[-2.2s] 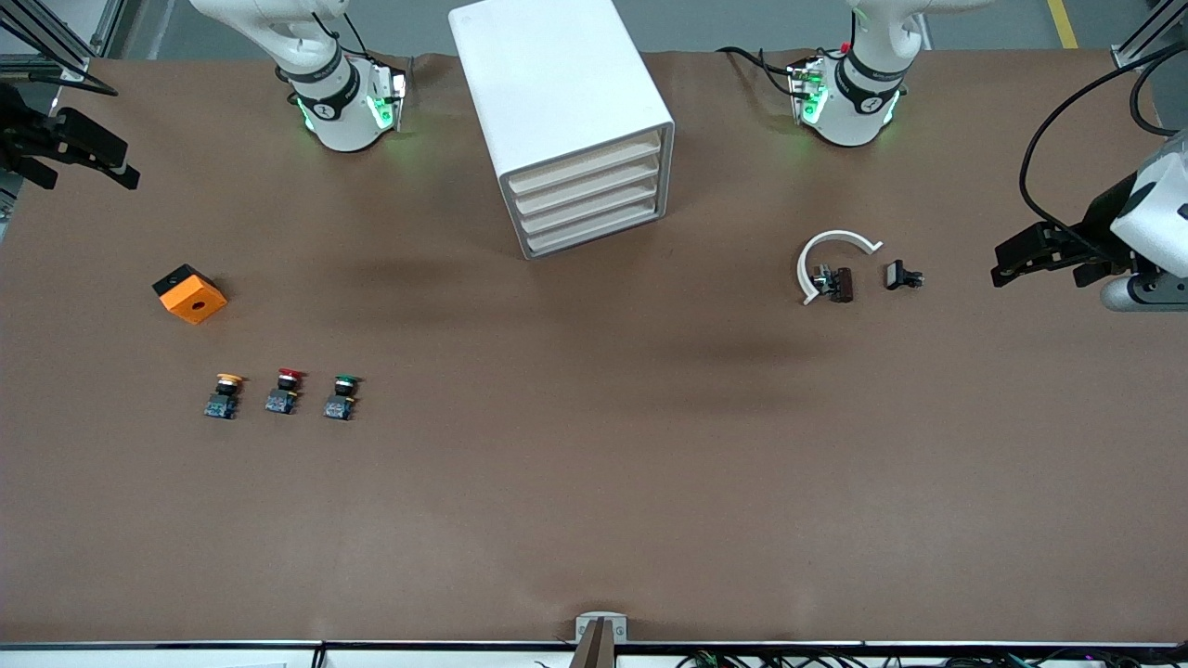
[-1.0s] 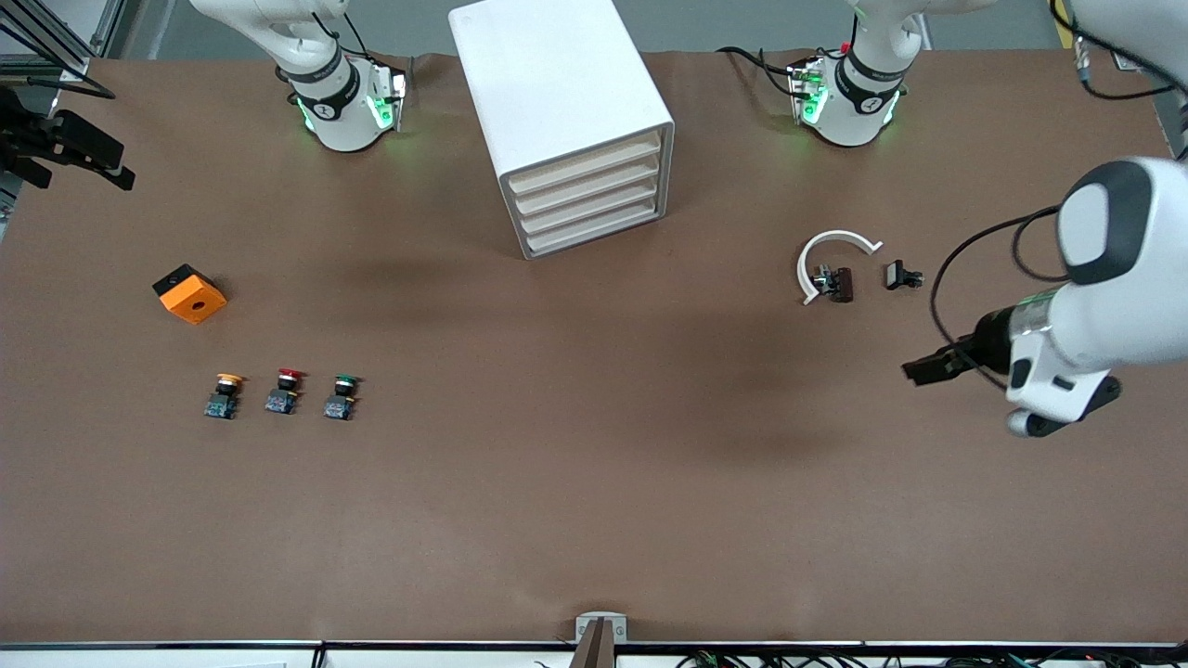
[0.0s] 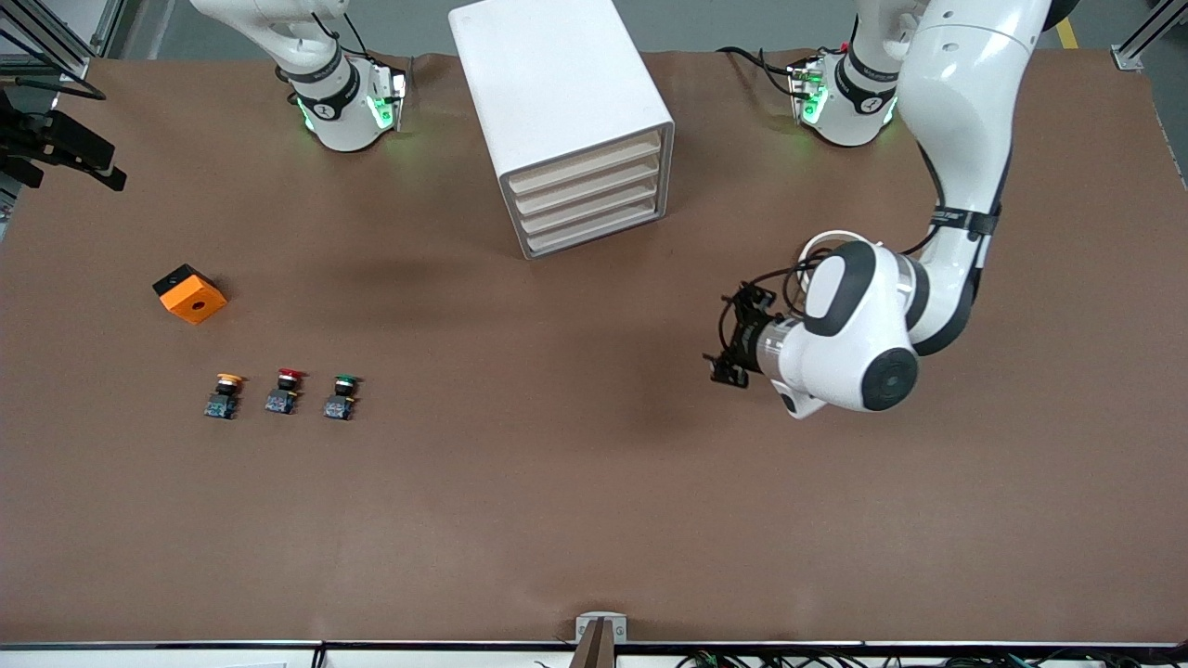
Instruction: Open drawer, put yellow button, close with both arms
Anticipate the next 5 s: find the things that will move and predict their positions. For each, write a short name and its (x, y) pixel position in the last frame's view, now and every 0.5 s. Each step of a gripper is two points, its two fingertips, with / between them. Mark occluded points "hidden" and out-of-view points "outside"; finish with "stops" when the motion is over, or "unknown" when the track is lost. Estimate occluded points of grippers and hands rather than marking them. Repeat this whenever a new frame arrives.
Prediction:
yellow push button: (225, 395) (225, 395) (225, 395) (225, 395) (225, 395) (225, 395) (225, 395) (227, 396) (232, 387) (251, 347) (320, 299)
white drawer: (564, 95) (564, 95) (564, 95) (564, 95) (564, 95) (564, 95) (569, 108) (588, 156) (599, 186) stops
robot's left gripper: (707, 352)/(723, 299) (664, 237)/(679, 190) (638, 188)/(648, 158) (635, 188)/(642, 169) (622, 172)/(628, 153) (620, 157)/(621, 150) (625, 167)/(626, 161) (646, 208)/(647, 202) (665, 243)/(666, 237) (667, 261)/(674, 233) (686, 286)/(704, 239)
robot's right gripper: (39, 181)/(117, 183) (52, 199)/(127, 202) (64, 261)/(136, 268) (85, 331)/(152, 338) (142, 366)/(198, 373) (171, 392)/(221, 400) (191, 401)/(239, 407) (205, 403)/(244, 408) (224, 398)/(245, 400) (227, 357)/(249, 361) (314, 291)/(337, 301)

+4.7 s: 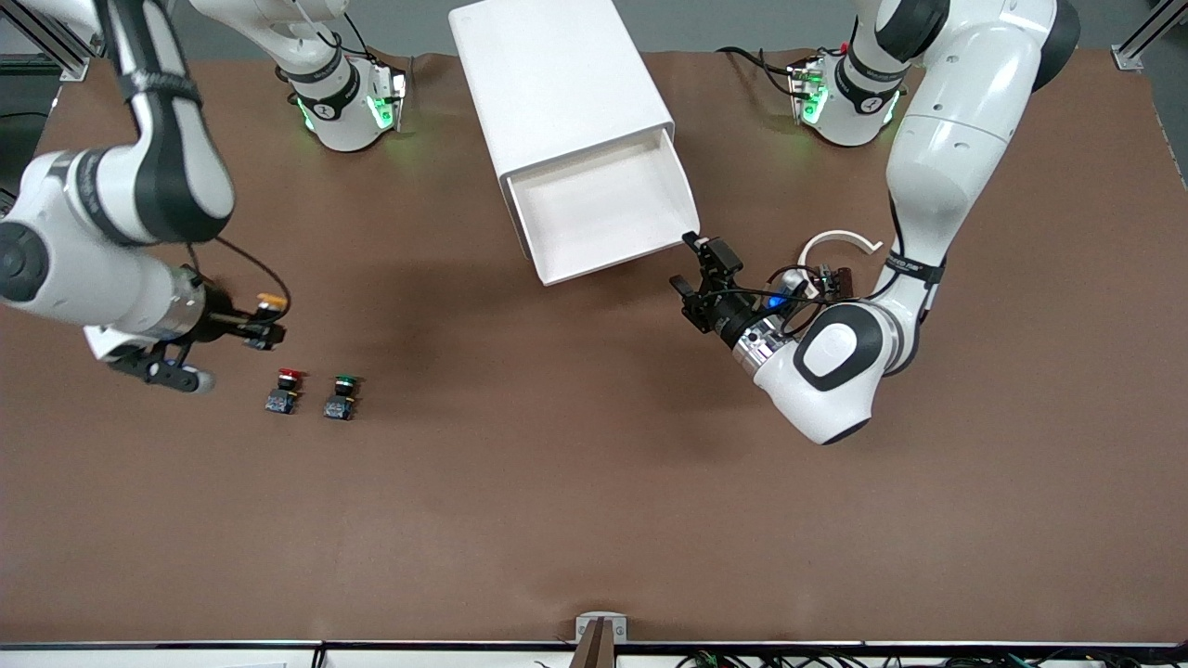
yellow push button: (265, 321) (367, 280) (468, 240) (569, 199) (597, 201) (621, 205) (627, 206) (627, 206) hidden hidden hidden
white drawer: (598, 191) (598, 191) (598, 191) (598, 191) (598, 191) (598, 191) (598, 191) (598, 191) (598, 191) (593, 179) (583, 150)
robot's left gripper: (673, 275)/(684, 235) (712, 297)/(737, 248) (753, 336)/(794, 291) (760, 389)/(803, 346) (732, 401)/(780, 363) (691, 392)/(743, 361) (667, 383)/(721, 356) (637, 362)/(690, 341) (606, 328)/(659, 312) (577, 288)/(630, 277) (554, 252)/(605, 240)
robot's right gripper: (255, 329)/(278, 335) (369, 263)/(391, 275) (474, 211)/(495, 225) (549, 201)/(569, 216) (593, 203)/(611, 218) (607, 192)/(628, 211) (603, 189)/(645, 223) (544, 223)/(595, 255) (414, 285)/(474, 310) (284, 329)/(351, 342) (150, 309)/(222, 317)

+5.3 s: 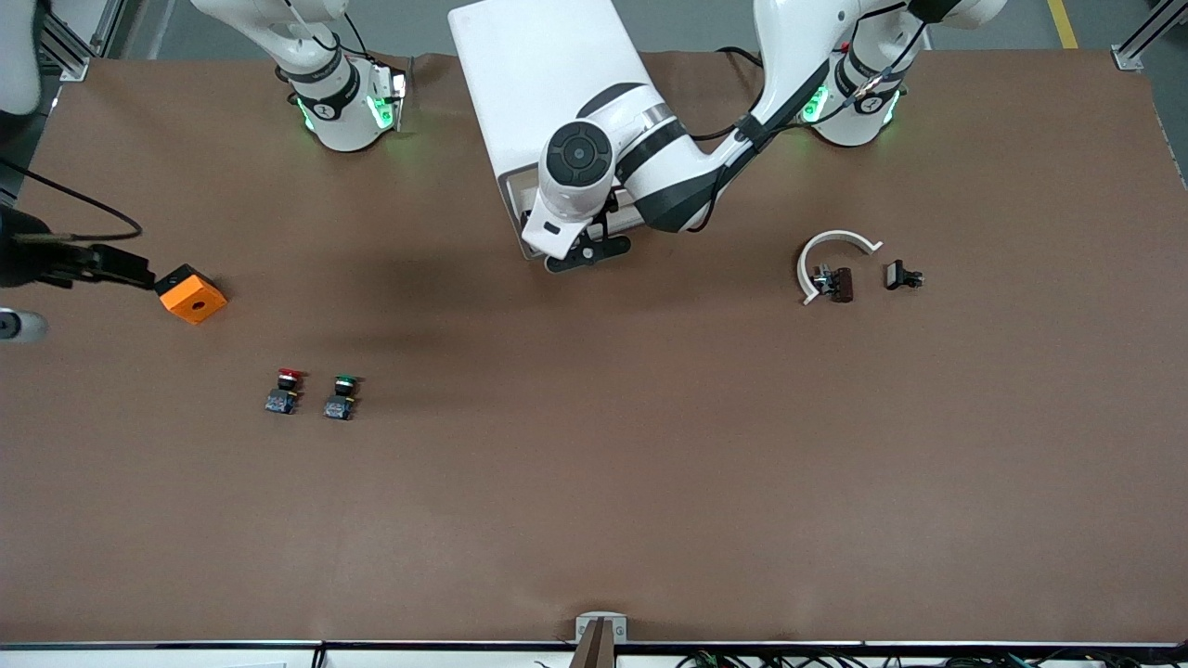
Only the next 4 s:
white drawer: (575, 128) (567, 107) (564, 96) stops
robot's left gripper: (541, 229)/(591, 215) (529, 208)/(577, 192) (526, 201)/(574, 185) (563, 275)/(610, 252) (720, 343)/(772, 311) (915, 271)/(983, 257) (1076, 190)/(1151, 193) (1063, 234)/(1140, 236) (1036, 227)/(1114, 229)
robot's right gripper: (73, 282)/(149, 284) (57, 261)/(132, 262) (45, 249)/(123, 251) (29, 228)/(108, 231) outside/(70, 227) outside/(65, 219) outside/(44, 190) outside/(53, 164) outside/(67, 171)

